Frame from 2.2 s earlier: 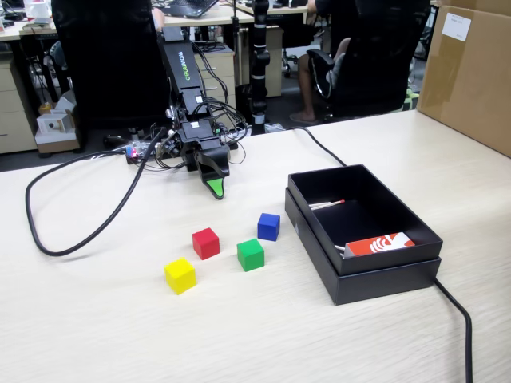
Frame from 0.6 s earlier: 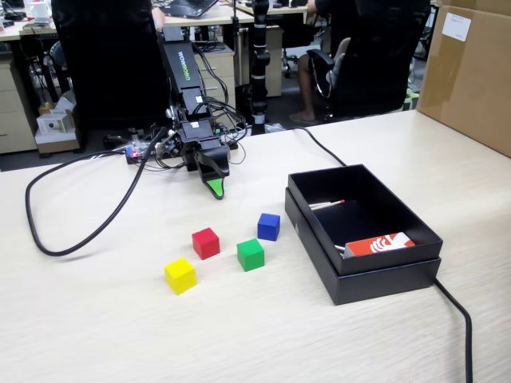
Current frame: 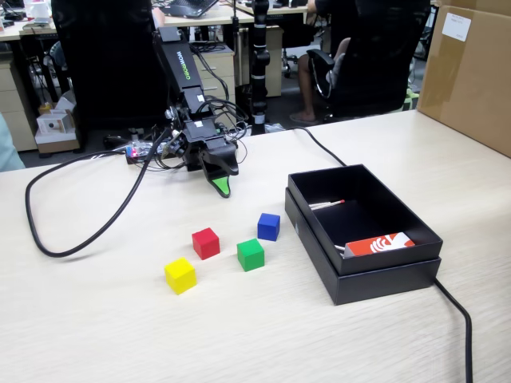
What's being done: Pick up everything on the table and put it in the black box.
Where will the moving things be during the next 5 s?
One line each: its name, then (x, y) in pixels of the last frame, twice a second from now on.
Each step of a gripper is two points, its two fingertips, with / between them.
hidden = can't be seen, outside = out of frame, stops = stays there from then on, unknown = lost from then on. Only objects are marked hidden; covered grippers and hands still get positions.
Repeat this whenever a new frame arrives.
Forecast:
blue cube: (268, 227) (268, 227) (268, 224) (271, 208) (295, 175) (315, 200) (318, 217) stops
red cube: (206, 243) (206, 243) (206, 243) (206, 243) (206, 243) (206, 243) (206, 243) (206, 243) (206, 243) (213, 239) (252, 224)
black robot gripper: (227, 196)/(235, 174) (249, 194)/(256, 194) (259, 212)/(265, 216) (271, 212)/(276, 219) (296, 178)/(303, 184) (313, 195)/(324, 204) (280, 190)/(293, 196) (222, 189)/(231, 189) (206, 224)/(207, 228) (211, 236)/(211, 245) (247, 218)/(252, 227)

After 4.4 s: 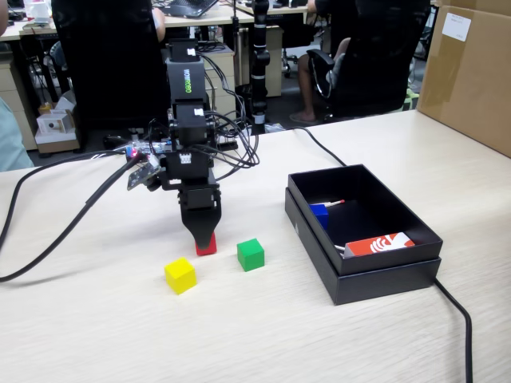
red cube: (205, 242) (244, 227) (283, 212) (314, 199) stops
green cube: (251, 255) (251, 255) (251, 255) (251, 255) (251, 255) (255, 243) (265, 213) (307, 194) (338, 194) (339, 208) (339, 208)
black robot gripper: (204, 239)/(203, 248) (240, 221)/(244, 231) (277, 203)/(285, 213) (298, 190)/(310, 199) (257, 193)/(268, 198) (249, 230)/(252, 235) (260, 214)/(264, 222) (302, 197)/(311, 207) (330, 187)/(344, 196) (294, 180)/(312, 183) (230, 195)/(243, 194)

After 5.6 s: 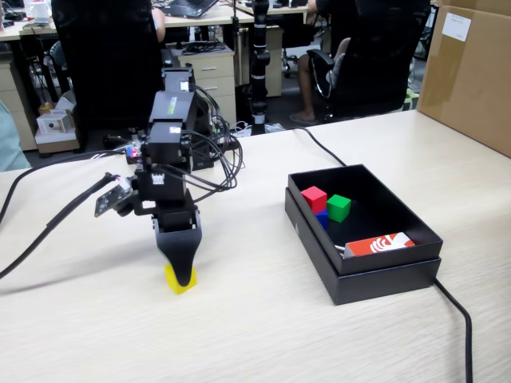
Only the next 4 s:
yellow cube: (180, 275) (185, 262) (269, 217) (336, 182) (338, 187) (339, 191) stops
black robot gripper: (184, 270)/(184, 286) (184, 265)/(184, 275) (266, 220)/(274, 229) (323, 182)/(338, 188) (282, 172)/(293, 170) (241, 163)/(248, 151) (215, 163)/(220, 146) (212, 179)/(216, 158) (210, 194)/(212, 171)

